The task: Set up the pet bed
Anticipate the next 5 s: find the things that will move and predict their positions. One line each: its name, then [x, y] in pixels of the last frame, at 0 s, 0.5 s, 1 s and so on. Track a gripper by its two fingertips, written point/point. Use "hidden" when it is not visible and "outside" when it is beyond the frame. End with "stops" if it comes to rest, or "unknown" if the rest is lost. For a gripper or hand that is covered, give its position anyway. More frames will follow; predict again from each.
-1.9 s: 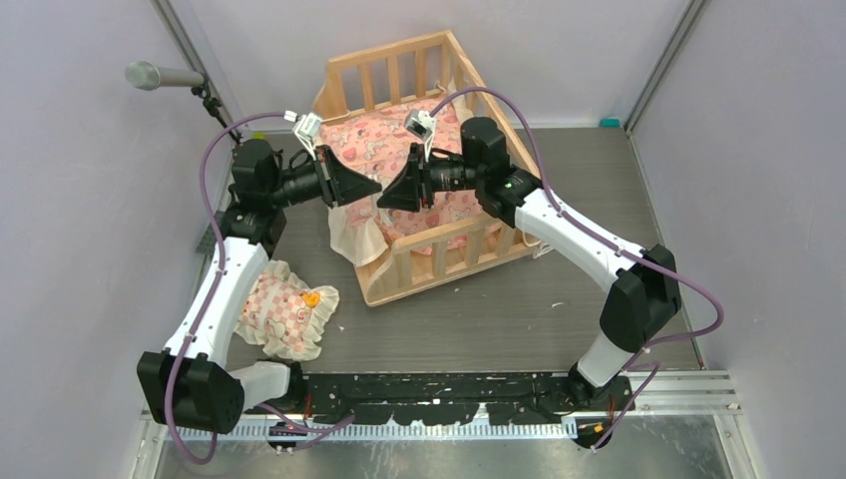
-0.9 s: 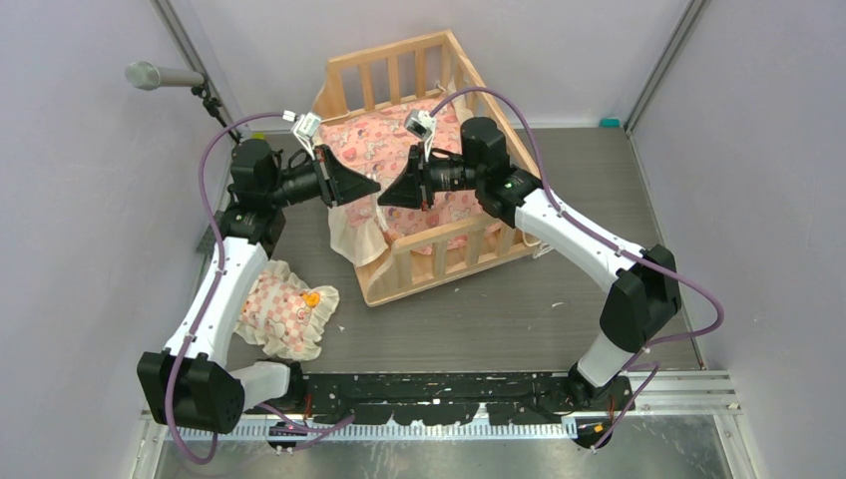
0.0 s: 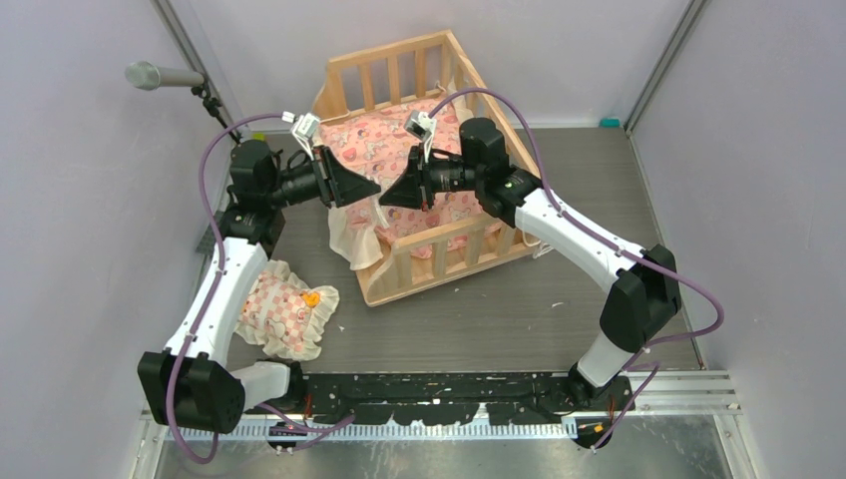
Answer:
robot's left gripper: [376, 185]/[379, 186] [376, 186]/[376, 186] [367, 204]/[368, 204] [342, 249]/[343, 249] [305, 289]/[341, 285] [326, 223]/[357, 235] [371, 186]/[378, 207] [394, 201]/[394, 226] [404, 212]/[404, 227] [405, 213]/[405, 214] [403, 217]/[403, 218]
robot's right gripper: [381, 201]/[381, 201] [381, 198]/[381, 198] [396, 189]/[396, 189] [404, 191]/[404, 191] [402, 192]/[402, 192] [401, 201]/[401, 201] [407, 215]/[407, 215] [406, 215]/[406, 215] [406, 216]/[406, 216] [409, 220]/[410, 216] [425, 220]/[431, 198]

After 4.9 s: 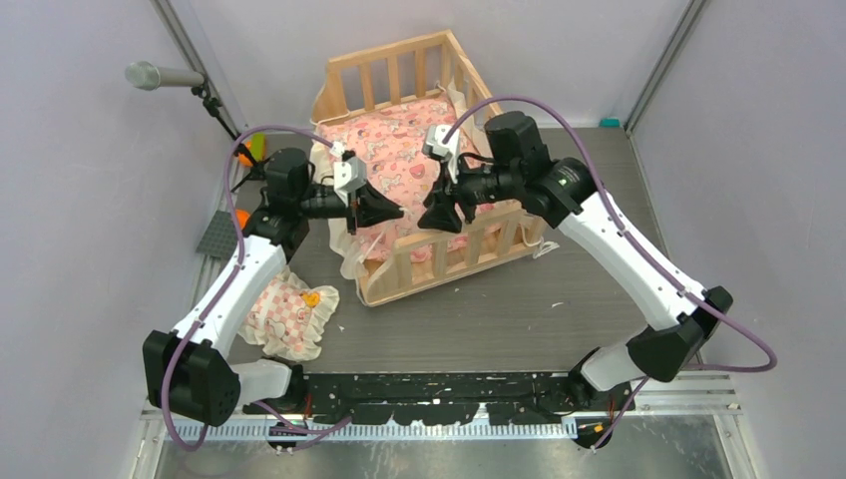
robot's left gripper: [403, 212]/[403, 213] [410, 231]/[410, 232] [416, 248]/[416, 249] [419, 257]/[419, 258] [425, 260]/[425, 261] [425, 261]/[425, 262] [426, 261]/[425, 262] [429, 254]/[423, 266] [420, 234]/[416, 276] [380, 226]/[404, 260] [321, 277]/[356, 276]
robot's right gripper: [419, 224]/[424, 205] [440, 233]/[446, 209] [435, 284]/[442, 263] [427, 270]/[440, 256] [426, 270]/[437, 260] [423, 270]/[435, 261] [426, 266]/[430, 263] [434, 267]/[434, 267] [437, 292]/[437, 292] [444, 310]/[444, 310] [435, 280]/[435, 280]

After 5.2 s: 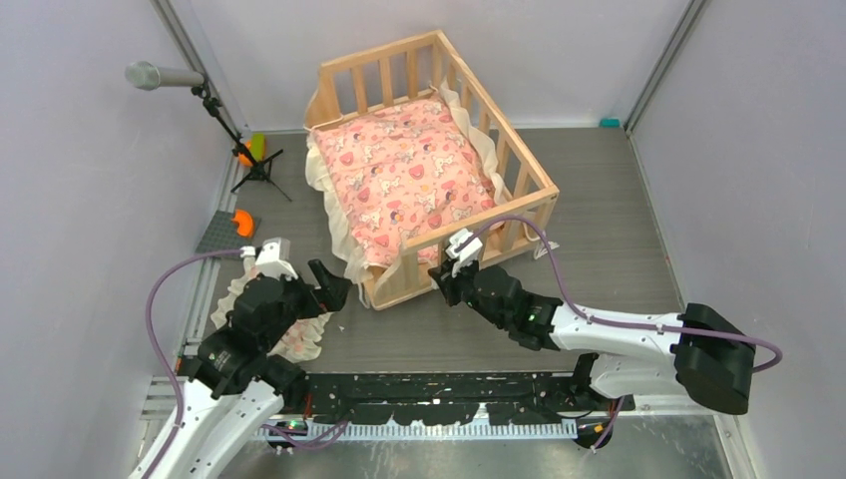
robot's left gripper: [315, 286]/[350, 280] [332, 287]/[366, 286] [357, 300]/[372, 301] [371, 291]/[378, 292] [373, 294]/[374, 294] [385, 314]/[386, 314] [404, 339]/[405, 339] [423, 333]/[423, 334] [422, 321]/[422, 321] [426, 320]/[427, 320] [428, 318]/[429, 318]
robot's right gripper: [434, 266]/[434, 266] [447, 266]/[447, 266] [452, 299]/[452, 299] [448, 305]/[448, 305] [447, 307]/[447, 307] [447, 320]/[447, 320] [444, 333]/[444, 333] [439, 341]/[439, 341] [442, 347]/[442, 347] stops

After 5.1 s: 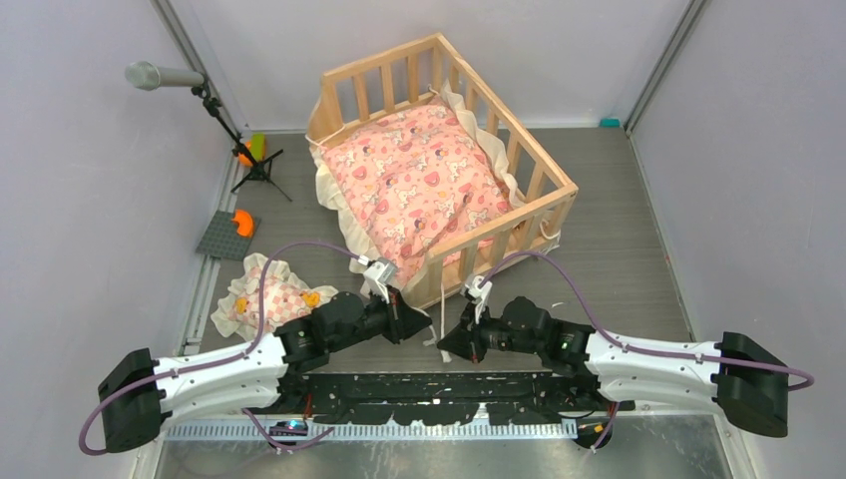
robot's left gripper: [430, 318]/[430, 318] [429, 318]/[430, 318] [424, 307]/[425, 307] [436, 287]/[436, 287] [440, 294]/[440, 294] [441, 318]/[450, 323] [428, 319]/[441, 328] [425, 346]/[438, 363] [424, 334]/[441, 350] [432, 330]/[447, 343] [439, 333]/[441, 334]
robot's right gripper: [439, 343]/[439, 343] [436, 334]/[437, 333] [440, 338]/[441, 337] [437, 337]/[438, 336] [437, 334]/[437, 333] [439, 333]/[439, 332] [439, 333]/[440, 333] [435, 327]/[436, 326] stops

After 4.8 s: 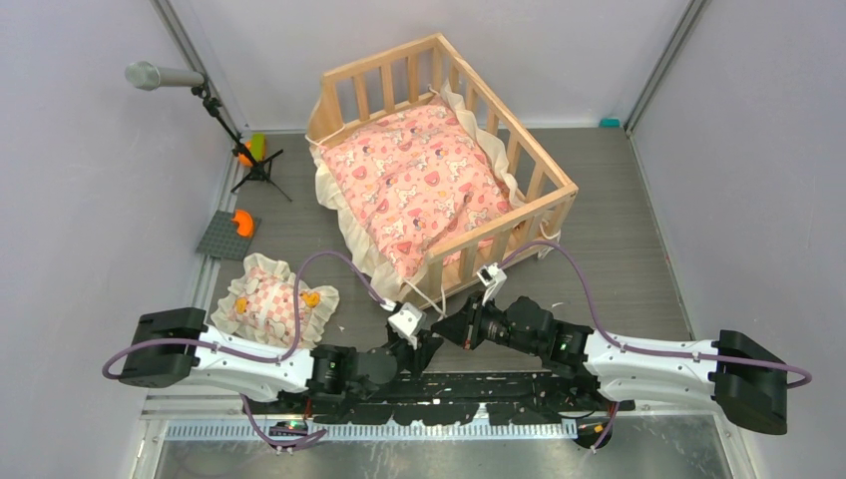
robot's left gripper: [437, 333]/[443, 337] [437, 329]/[438, 330] [432, 326]/[433, 326] [433, 328]/[434, 329] [430, 327]/[431, 328] [426, 326]/[427, 326] [411, 321]/[412, 322] [409, 324]/[409, 324] [396, 326]/[396, 327] [392, 334]/[393, 335] [390, 334]/[391, 335]
robot's right gripper: [433, 326]/[434, 326] [439, 330]/[444, 327] [455, 331]/[459, 328] [447, 331]/[454, 323] [436, 329]/[445, 315] [434, 321]/[435, 320] [422, 332]/[422, 332] [420, 344]/[420, 344] [400, 363]/[400, 363] [399, 384]/[399, 384] [405, 379]/[405, 379]

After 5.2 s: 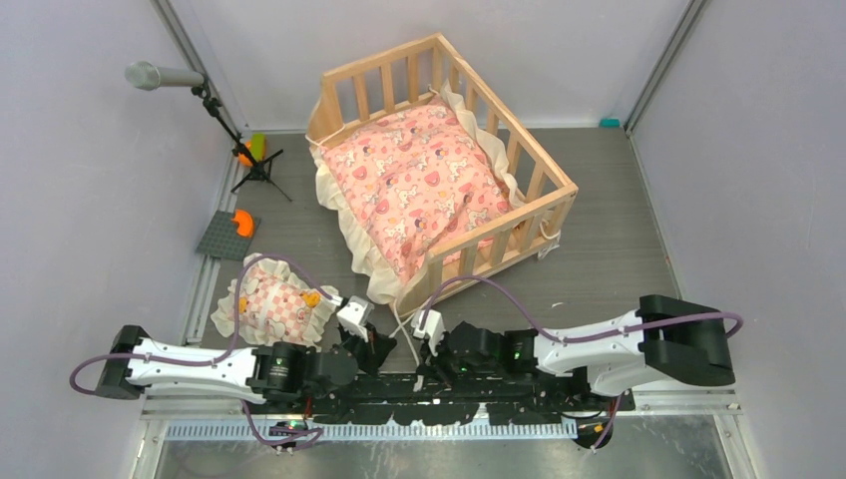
robot's left gripper: [394, 339]/[395, 339] [402, 342]/[402, 342] [408, 345]/[409, 345] [410, 344]/[410, 344] [413, 349]/[414, 349] [417, 351]/[418, 351] [416, 352]/[417, 352] [401, 344]/[414, 354] [393, 330]/[398, 333] [396, 313]/[408, 321] [391, 311]/[403, 317]
robot's right gripper: [418, 369]/[418, 369] [425, 359]/[425, 358] [423, 336]/[423, 336] [421, 323]/[421, 323] [422, 313]/[422, 313] [423, 306]/[423, 306] [420, 304]/[420, 304] [417, 302]/[417, 302] [418, 302]/[418, 302] [416, 303]/[416, 303] [411, 304]/[412, 304]

